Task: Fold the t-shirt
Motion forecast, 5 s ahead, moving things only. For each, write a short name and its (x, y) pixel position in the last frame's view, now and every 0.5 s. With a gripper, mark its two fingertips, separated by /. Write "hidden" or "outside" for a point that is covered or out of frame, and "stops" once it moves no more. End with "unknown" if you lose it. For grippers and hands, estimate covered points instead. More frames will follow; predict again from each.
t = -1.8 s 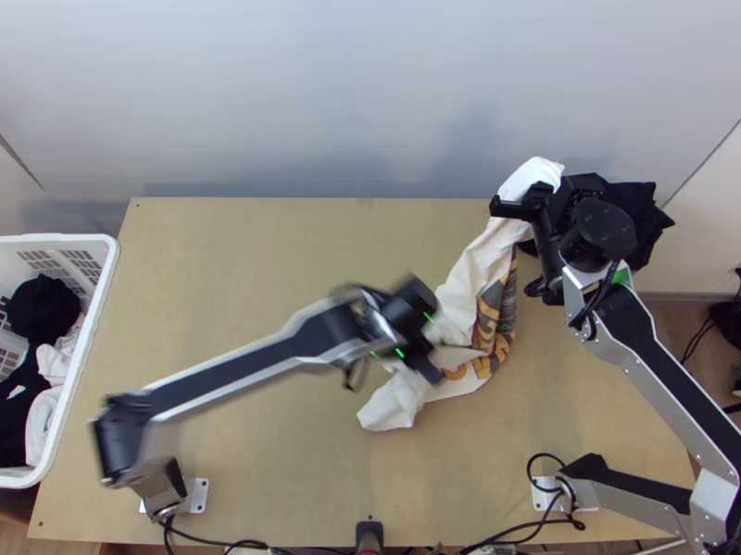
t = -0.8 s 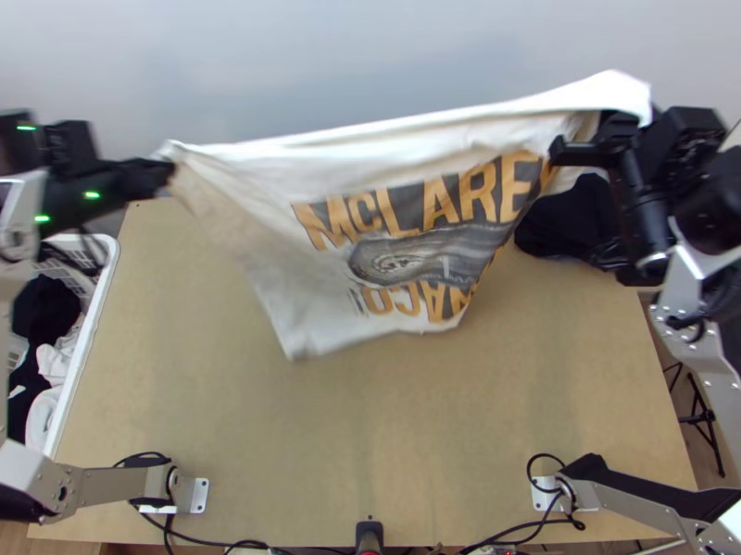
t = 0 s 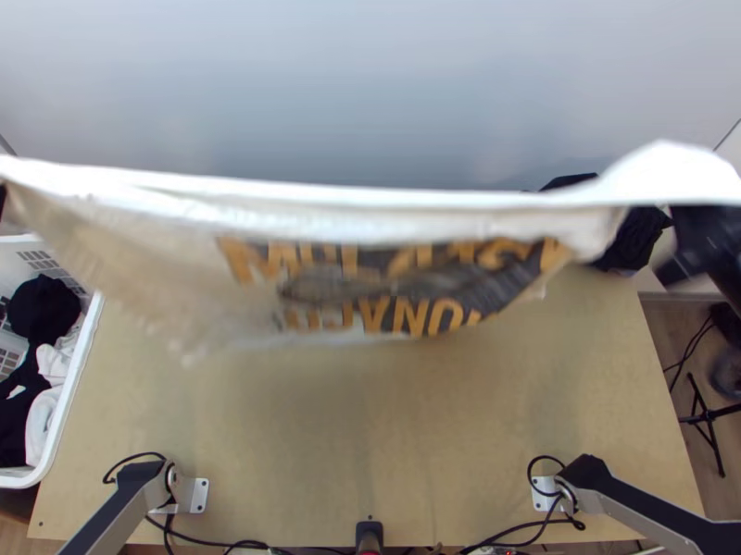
white printed t-shirt: (347, 251) (382, 372) (376, 410) (347, 353) (350, 327) (353, 297) (355, 313) (357, 327) stops
robot's left gripper: (11, 177)/(11, 177) outside outside (94, 260)/(95, 260) (165, 222)/(165, 222) (202, 206)/(202, 206) (209, 224)/(210, 224) (213, 264)/(214, 264) (196, 289)/(225, 294) (176, 298)/(213, 304) (190, 362)/(223, 374)
robot's right gripper: (666, 147)/(667, 147) outside outside (563, 249)/(564, 249) (518, 195)/(518, 195) (498, 176)/(499, 176) (501, 214)/(502, 214) (503, 275)/(503, 275) (479, 312)/(500, 309) (478, 325)/(517, 319) (472, 381)/(506, 371)

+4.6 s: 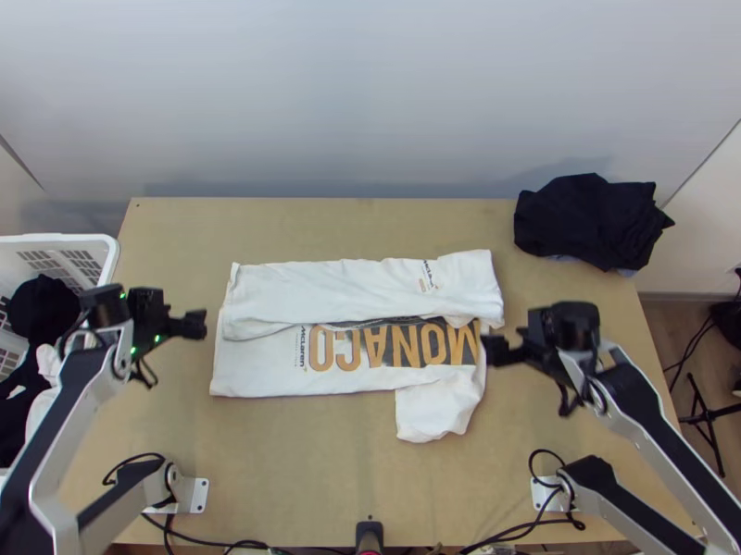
white printed t-shirt: (359, 332) (359, 332) (359, 332) (359, 332) (359, 332) (359, 332) (360, 332) (360, 331) (361, 331) (358, 315) (353, 297)
robot's left gripper: (176, 309)/(213, 315) (194, 370)/(226, 382) (207, 385)/(234, 396) (211, 378)/(238, 388) (222, 376)/(250, 385) (225, 378)/(245, 385) (215, 382)/(243, 394) (225, 390)/(245, 402) (234, 378)/(234, 378) (215, 329)/(215, 329) (211, 287)/(211, 287)
robot's right gripper: (477, 338)/(516, 331) (468, 388)/(502, 376) (455, 413)/(487, 396) (444, 440)/(472, 417) (436, 433)/(462, 411) (438, 424)/(448, 414) (437, 422)/(447, 413) (436, 422)/(446, 412) (436, 420)/(446, 410) (437, 372)/(438, 372) (444, 299)/(445, 298)

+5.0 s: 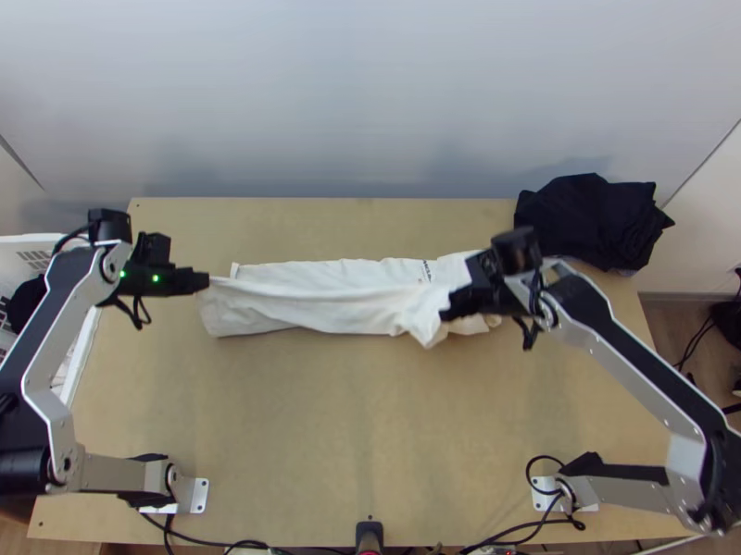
white printed t-shirt: (353, 297) (352, 289) (353, 287) (355, 287) (358, 286) (358, 286) (358, 286) (356, 284) (357, 281) (372, 282) (390, 280)
robot's left gripper: (211, 287)/(211, 287) (220, 266)/(220, 266) (232, 274)/(232, 274) (228, 276)/(243, 273) (207, 281)/(234, 269) (226, 298)/(247, 284) (250, 287)/(251, 286) (237, 280)/(237, 280) (256, 256)/(256, 256) (303, 253)/(303, 253) (355, 254)/(356, 254)
robot's right gripper: (444, 299)/(445, 298) (447, 258)/(448, 258) (452, 261)/(453, 261) (452, 260)/(468, 256) (465, 230)/(505, 222) (483, 232)/(529, 223) (500, 237)/(547, 232) (504, 252)/(550, 248) (502, 283)/(546, 280) (502, 307)/(544, 305) (501, 322)/(542, 319)

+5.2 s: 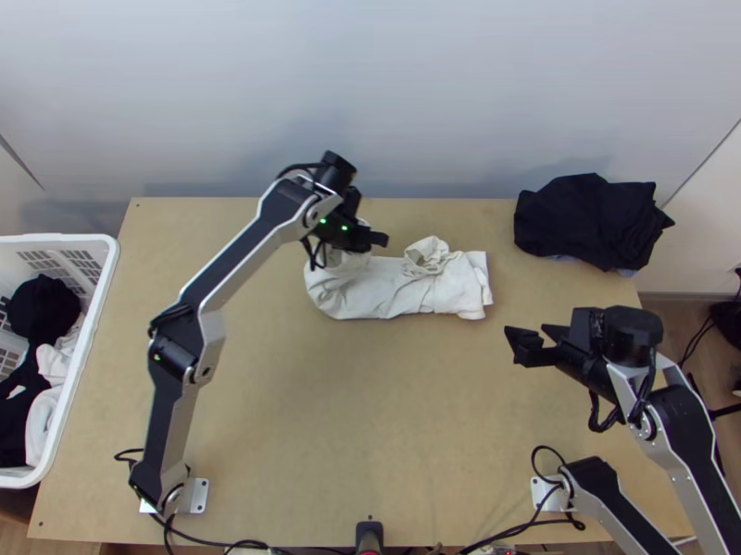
white printed t-shirt: (397, 279) (410, 280) (417, 280) stops
robot's left gripper: (375, 254)/(376, 254) (419, 263)/(419, 263) (452, 274)/(477, 283) (473, 225)/(510, 231) (405, 232)/(405, 232) (368, 265)/(368, 265) (430, 280)/(430, 280) (452, 281)/(452, 281) (469, 297)/(469, 297) (448, 303)/(455, 308) (431, 202)/(470, 226)
robot's right gripper: (502, 328)/(542, 326) (501, 340)/(539, 341) (501, 342)/(539, 342) (496, 344)/(533, 344) (493, 344)/(529, 344) (490, 345)/(526, 344) (491, 346)/(526, 346) (492, 348)/(527, 347) (489, 350)/(524, 349) (490, 343)/(525, 342) (489, 331)/(524, 332)

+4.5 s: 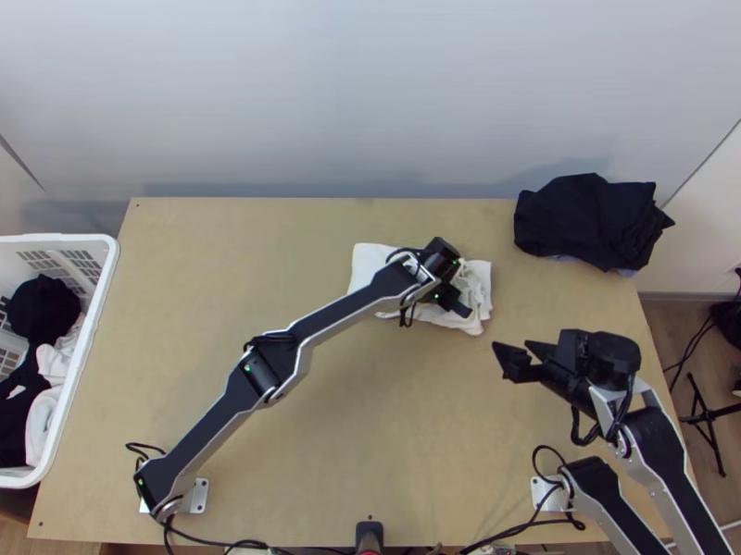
white printed t-shirt: (420, 286) (420, 285) (418, 283) (411, 277) (404, 271) (453, 235) (517, 191) (578, 164) (606, 202) (609, 215) (609, 215)
robot's left gripper: (448, 303)/(455, 308) (431, 202)/(470, 226) (296, 174)/(341, 200) (195, 239)/(242, 253) (171, 293)/(217, 303) (170, 309)/(215, 316) (173, 316)/(217, 323) (175, 322)/(219, 329) (178, 319)/(221, 327) (174, 323)/(217, 331) (167, 324)/(211, 329)
robot's right gripper: (490, 343)/(525, 342) (489, 331)/(524, 332) (476, 320)/(507, 326) (456, 308)/(487, 314) (433, 291)/(453, 295) (451, 248)/(455, 248) (519, 171)/(523, 172) (608, 157)/(612, 159) (650, 239)/(654, 241) (634, 249)/(668, 262) (627, 249)/(667, 261)

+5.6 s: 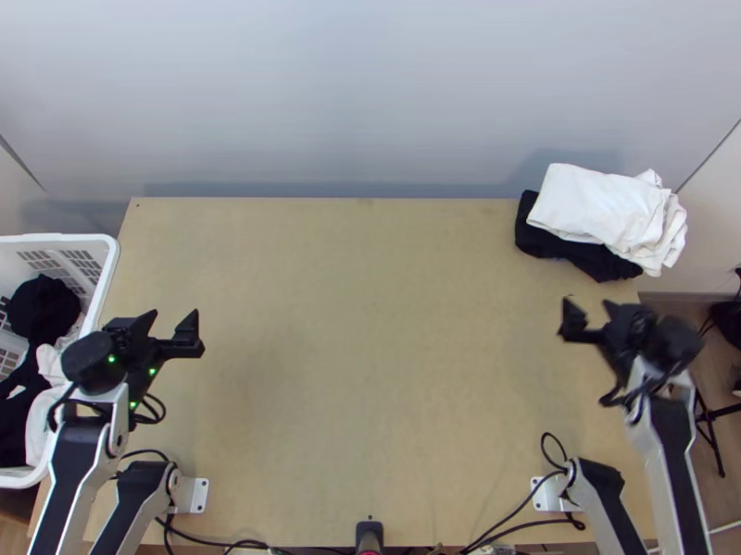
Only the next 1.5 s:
robot's left gripper: (161, 310)/(204, 312) (167, 309)/(208, 310) (162, 332)/(204, 334) (167, 335)/(208, 339)
robot's right gripper: (561, 296)/(603, 299) (523, 324)/(568, 314) (518, 343)/(563, 331) (524, 345)/(569, 336)

